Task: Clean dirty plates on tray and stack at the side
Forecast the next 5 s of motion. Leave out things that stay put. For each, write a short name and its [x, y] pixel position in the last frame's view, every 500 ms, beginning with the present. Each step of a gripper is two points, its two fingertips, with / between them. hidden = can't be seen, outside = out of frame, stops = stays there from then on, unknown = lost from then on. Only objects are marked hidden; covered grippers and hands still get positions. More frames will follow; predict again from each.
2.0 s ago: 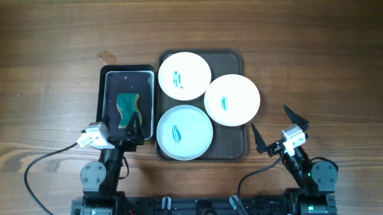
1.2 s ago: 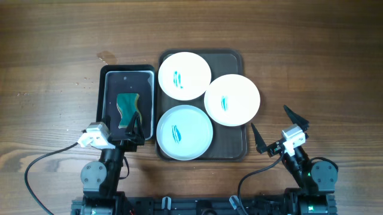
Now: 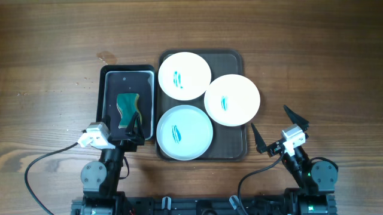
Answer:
robot's left gripper: [108, 115]/[134, 113] [108, 115]/[134, 113] [108, 115]/[134, 113] [108, 115]/[134, 113] [108, 115]/[134, 113] [108, 115]/[134, 113] [108, 115]/[134, 113] [108, 115]/[134, 113] [107, 108]/[135, 110] [97, 99]/[129, 91] [105, 104]/[136, 93]
robot's right gripper: [253, 123]/[283, 106] [253, 123]/[283, 106] [253, 123]/[283, 106] [253, 123]/[283, 106] [253, 123]/[283, 106] [253, 123]/[283, 106] [253, 123]/[283, 106] [253, 123]/[283, 106] [250, 126]/[279, 108] [265, 86]/[297, 70] [229, 113]/[243, 110]

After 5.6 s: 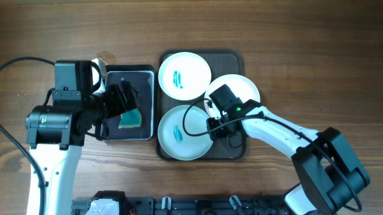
light blue plate: [186, 133] [187, 132] [189, 132] [189, 132] [190, 131] [191, 129] [191, 126] [192, 125] [192, 125] [193, 124] [197, 121]
white plate: [232, 100] [233, 99] [233, 98] [233, 98] [234, 97] [235, 96] [237, 95] [238, 93] [238, 93] [239, 91] [242, 87]
green and yellow sponge: [129, 110] [129, 111] [130, 112] [130, 114] [130, 114] [130, 110] [130, 106] [170, 111] [190, 119] [182, 123] [198, 120]
robot's left gripper: [105, 104]/[136, 92] [116, 119]/[135, 109] [131, 118]/[131, 118] [120, 109]/[135, 103] [119, 112]/[136, 106] [130, 114]/[130, 114] [125, 104]/[125, 104] [170, 107]/[170, 107] [195, 120]/[195, 120] [175, 123]/[175, 123] [204, 118]/[204, 118]
robot's right gripper: [212, 133]/[214, 133] [215, 128]/[216, 128] [215, 127]/[216, 127] [216, 127]/[216, 127] [216, 127]/[216, 127] [215, 129]/[216, 129] [216, 126]/[216, 126] [219, 124]/[219, 124] [219, 124]/[220, 124] [219, 124]/[219, 124] [224, 122]/[224, 122]

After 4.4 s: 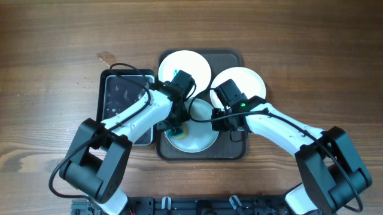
light blue plate: [192, 125] [198, 120] [194, 125] [195, 124] [197, 123] [195, 127] stops
white plate: [238, 93] [242, 87] stops
green and yellow sponge: [177, 124] [200, 118] [192, 127] [199, 124] [205, 121] [188, 125] [185, 125] [197, 127] [198, 126] [189, 128] [180, 128]
robot's left gripper: [172, 124]/[172, 124] [202, 117]/[202, 117] [188, 129]/[188, 129] [177, 118]/[177, 118] [210, 119]/[210, 119] [187, 128]/[187, 128] [171, 117]/[176, 116] [193, 125]/[193, 125] [191, 125]/[202, 125] [186, 128]/[186, 128] [173, 123]/[186, 122]

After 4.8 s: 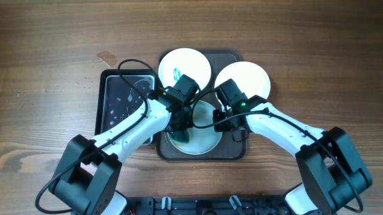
light blue plate: [195, 128] [195, 128] [195, 128] [197, 129] [197, 120] [188, 109] [166, 90] [146, 72] [135, 64] [136, 65] [141, 65]
green and yellow sponge: [180, 128] [181, 128] [168, 122] [144, 121] [134, 120] stops
robot's left gripper: [176, 124]/[181, 124] [179, 125]/[183, 124] [167, 118]/[167, 118] [128, 112]/[128, 112] [111, 118]/[137, 103] [104, 113]/[131, 97] [68, 125]/[88, 99] [62, 128]/[81, 101] stops
robot's right gripper: [221, 124]/[221, 124] [221, 124]/[221, 124] [221, 124]/[221, 124] [218, 118]/[218, 118] [225, 107]/[225, 107] [214, 99]/[214, 99] [197, 74]/[197, 74] [167, 60]/[167, 60] [158, 58]/[158, 58] [156, 64]/[156, 64] [159, 62]/[159, 61]

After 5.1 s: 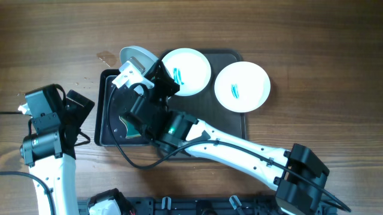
light blue plate: [142, 64] [146, 74] [272, 75] [312, 83] [294, 96] stops
white plate: [242, 87] [242, 87] [242, 87] [242, 87] [242, 87] [235, 97] [225, 110] [216, 123] [213, 125] [211, 125] [209, 125]
robot's left gripper: [62, 128]/[81, 101] [62, 128]/[81, 101] [62, 128]/[81, 101] [62, 128]/[81, 101] [62, 128]/[81, 101] [62, 128]/[81, 101] [62, 128]/[81, 101] [62, 128]/[81, 101] [85, 120]/[102, 95] [118, 130]/[142, 116] [134, 129]/[138, 127]
robot's right gripper: [159, 61]/[160, 61] [180, 60]/[180, 60] [345, 74]/[345, 74] [327, 110]/[327, 110] [306, 113]/[316, 121] [267, 70]/[281, 71] [268, 91]/[268, 91] [256, 113]/[256, 113] [236, 125]/[246, 125] [239, 109]/[250, 108] [234, 113]/[246, 112]

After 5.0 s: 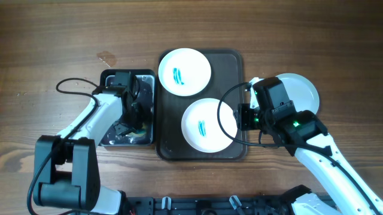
white plate: [209, 125] [209, 125] [209, 125] [209, 125] [209, 125] [204, 120] [202, 118] [202, 118] [205, 113] [206, 115] [203, 118]
green and yellow sponge: [134, 120] [134, 120] [134, 121] [135, 122] [131, 106] [143, 101] [191, 109] [190, 117] [197, 112] [211, 116] [195, 121]
robot's left gripper: [134, 129]/[138, 127] [125, 115]/[135, 111] [116, 121]/[143, 110] [133, 124]/[133, 124] [127, 104]/[127, 104] [138, 103]/[138, 102] [192, 106]/[192, 106] [189, 120]/[189, 120] [203, 111]/[203, 111] [224, 116]/[224, 116] [199, 124]/[199, 124]
robot's right gripper: [234, 113]/[246, 112] [234, 113]/[245, 112] [235, 114]/[246, 114] [240, 115]/[252, 115] [237, 117]/[247, 118] [228, 117]/[228, 117] stops

